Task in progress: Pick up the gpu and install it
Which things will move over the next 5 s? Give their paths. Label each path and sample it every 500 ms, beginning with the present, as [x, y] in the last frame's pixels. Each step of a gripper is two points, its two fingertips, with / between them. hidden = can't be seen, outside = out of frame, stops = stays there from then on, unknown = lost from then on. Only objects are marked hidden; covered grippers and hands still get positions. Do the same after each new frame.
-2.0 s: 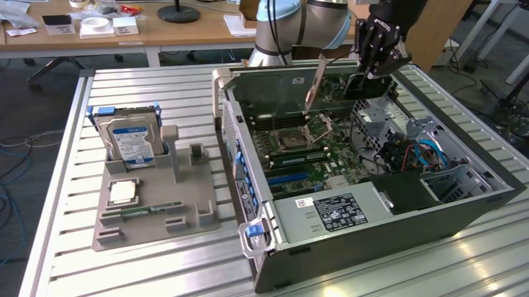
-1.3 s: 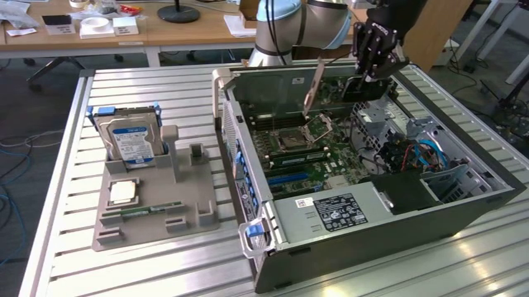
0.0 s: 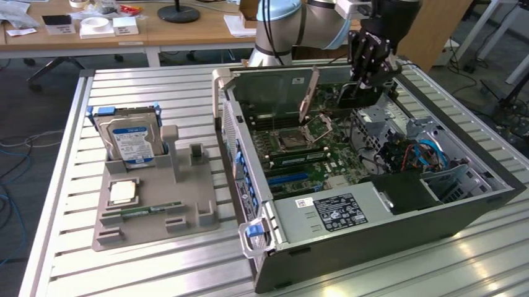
graphics card with metal bracket: [339, 93] [338, 94] [337, 95] [335, 96] [333, 98] [331, 100] [330, 101] [329, 103] [328, 104] [327, 107] [326, 110]
gripper: [352, 90]/[356, 96] [352, 91]/[356, 97] [350, 92]/[355, 97] [347, 93]/[351, 99] [346, 95]/[350, 100] [345, 97]/[349, 103] [344, 99]/[348, 105] [343, 101]/[347, 107] [343, 102]/[347, 107] [341, 105]/[345, 110] [341, 108]/[344, 114]

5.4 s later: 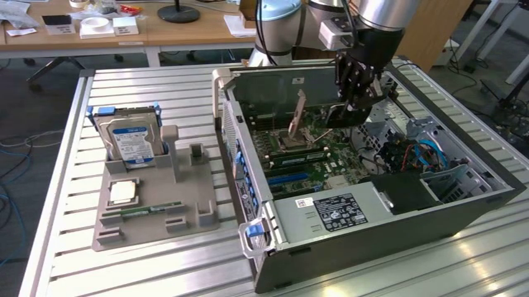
graphics card with metal bracket: [325, 113] [324, 115] [324, 117] [323, 119] [323, 120] [322, 122] [321, 123] [320, 124] [318, 125] stops
gripper: [340, 111]/[344, 117] [340, 114]/[344, 120] [339, 117]/[343, 123] [339, 117]/[343, 124] [338, 119]/[342, 125] [337, 122]/[341, 128] [337, 122]/[341, 128] [335, 122]/[339, 128] stops

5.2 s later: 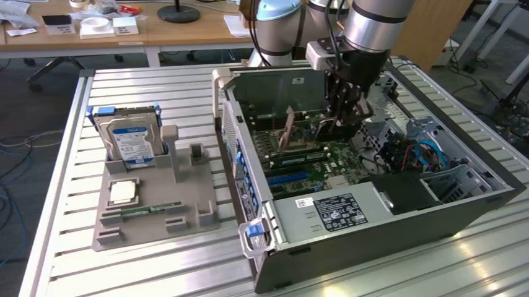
graphics card with metal bracket: [315, 127] [316, 129] [317, 131] [317, 134] [315, 136] [314, 137] [313, 138] [309, 139] [306, 140] stops
gripper: [331, 125]/[334, 131] [331, 127]/[334, 133] [331, 129]/[335, 135] [332, 131]/[336, 138] [331, 134]/[334, 140] [330, 135]/[334, 141] [330, 135]/[333, 141] [326, 136]/[330, 142] [321, 137]/[325, 143] [319, 138]/[322, 145] [318, 140]/[321, 147]

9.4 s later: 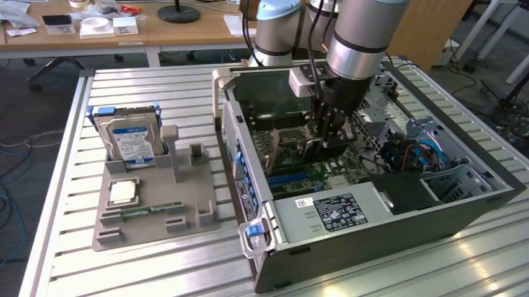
graphics card with metal bracket: [303, 148] [302, 151] [301, 152] [300, 154] [299, 155] [298, 156] [296, 156] stops
gripper: [318, 145]/[321, 151] [317, 147]/[321, 153] [316, 147]/[320, 154] [316, 149]/[319, 155] [315, 150]/[318, 156] [313, 151]/[316, 157] [312, 152]/[315, 158] [310, 152]/[314, 159] stops

